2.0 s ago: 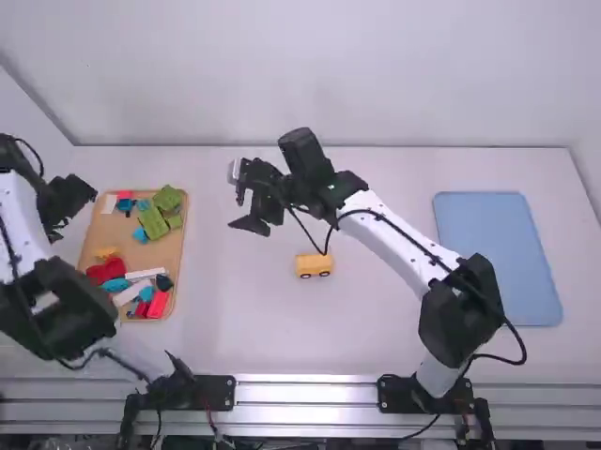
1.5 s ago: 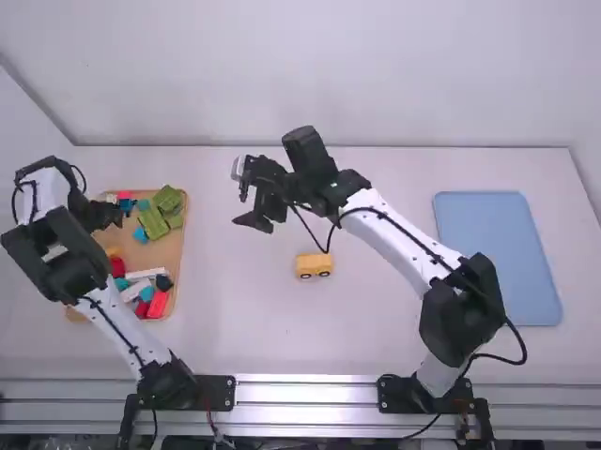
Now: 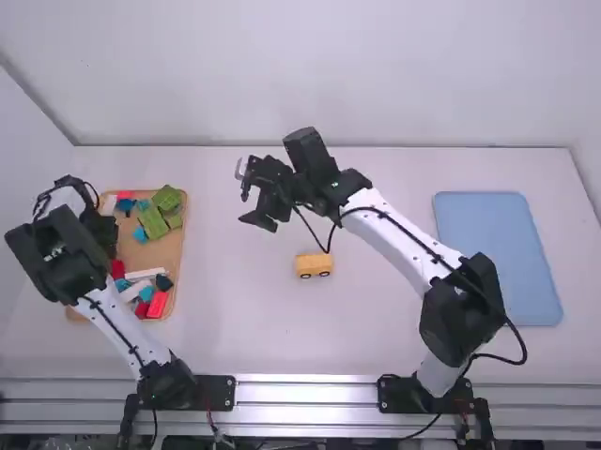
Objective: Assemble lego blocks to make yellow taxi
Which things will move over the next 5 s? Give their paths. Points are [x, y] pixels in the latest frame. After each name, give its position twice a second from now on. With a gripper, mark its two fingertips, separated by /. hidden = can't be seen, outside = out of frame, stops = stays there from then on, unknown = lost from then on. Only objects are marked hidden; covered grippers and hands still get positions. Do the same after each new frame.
yellow lego roof piece: hidden hidden hidden hidden [266, 200] [281, 199] [289, 197] [297, 197] [303, 198] [311, 198] [319, 200]
robot's left gripper: [111, 258]/[113, 249] [111, 255]/[112, 250] [92, 236]/[94, 230] [178, 173]/[185, 173] [262, 198]/[268, 203] [277, 197]/[283, 202] [288, 194]/[294, 199] [304, 199]/[310, 204] [302, 197]/[307, 202] [288, 195]/[319, 214] [295, 193]/[306, 228]
robot's right gripper: [241, 218]/[249, 177] [241, 218]/[250, 177] [249, 200]/[264, 162] [257, 192]/[273, 160] [296, 212]/[294, 182] [288, 202]/[295, 172] [289, 206]/[306, 176] [298, 198]/[312, 180] [296, 196]/[302, 188] [309, 193]/[313, 186] [314, 200]/[315, 191]

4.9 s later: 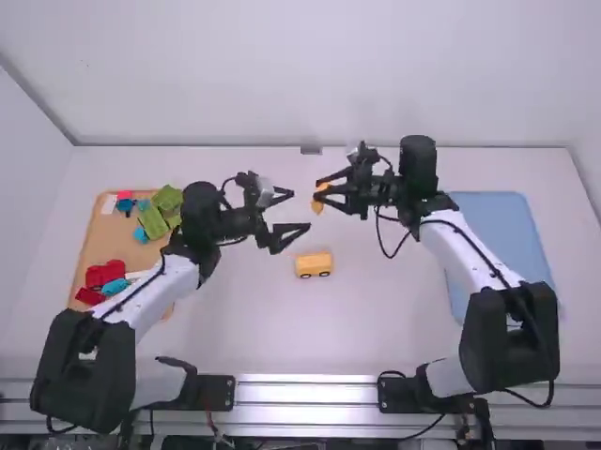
yellow lego roof piece: [321, 198] [310, 210] [305, 215] [302, 215] [296, 225] [286, 247] [279, 264] stops
robot's left gripper: [295, 194]/[310, 226] [304, 208]/[306, 243] [305, 214]/[306, 232] [306, 217]/[307, 226] [280, 232]/[285, 237] [273, 261]/[275, 270] [268, 260]/[267, 269] [267, 252]/[267, 268] [273, 241]/[271, 277] [274, 243]/[279, 277] [274, 248]/[272, 281]
robot's right gripper: [314, 194]/[316, 186] [301, 215]/[301, 204] [299, 217]/[299, 205] [300, 217]/[298, 206] [318, 202]/[333, 171] [328, 202]/[351, 177] [329, 204]/[353, 180] [329, 204]/[353, 180] [329, 204]/[353, 180] [329, 205]/[353, 181] [318, 217]/[339, 191]

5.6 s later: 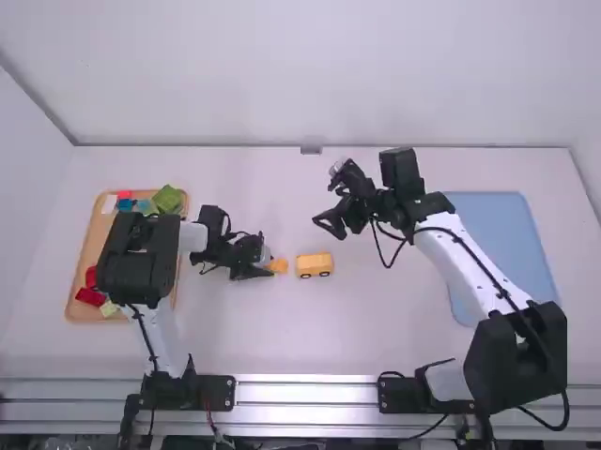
yellow lego roof piece: [275, 266] [276, 269] [279, 259] [301, 253] [315, 256] [314, 259] stops
robot's left gripper: [274, 260]/[272, 274] [276, 263]/[275, 273] [273, 257]/[273, 267] [297, 248]/[298, 258] [313, 250]/[315, 260] [312, 255]/[314, 265] stops
robot's right gripper: [313, 219]/[334, 192] [314, 219]/[335, 192] [326, 232]/[341, 198] [325, 275]/[332, 238] [324, 282]/[323, 247] [312, 277]/[309, 242] [316, 281]/[314, 246] [315, 281]/[314, 248] [310, 276]/[308, 250] [309, 274]/[307, 255] [308, 275]/[306, 256]

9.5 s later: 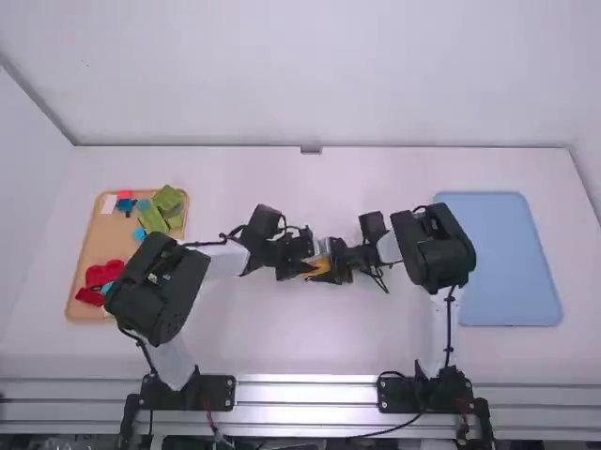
yellow lego car base with wheels: [315, 268] [315, 268] [352, 266] [474, 217] [482, 240] [475, 248] hidden hidden hidden [473, 247] [473, 247]
yellow lego roof piece: [316, 263] [316, 263] [350, 259] [472, 210] [483, 233] [478, 246] hidden hidden hidden [477, 244] [477, 244]
robot's left gripper: [314, 256]/[316, 268] [301, 247]/[307, 277] [250, 215]/[273, 243] [241, 220]/[269, 246] [235, 222]/[265, 241] [223, 226]/[257, 240] [197, 196]/[238, 207] [168, 201]/[202, 203] [175, 224]/[192, 225] [190, 252]/[194, 252] [194, 257]/[194, 257]
robot's right gripper: [310, 276]/[308, 257] [310, 277]/[308, 258] [342, 276]/[344, 261] [457, 219]/[477, 210] [469, 237]/[488, 239] [464, 233]/[503, 240] [407, 203]/[448, 194] [415, 199]/[448, 198] [428, 203]/[447, 203] [433, 233]/[436, 233] [427, 257]/[427, 257]

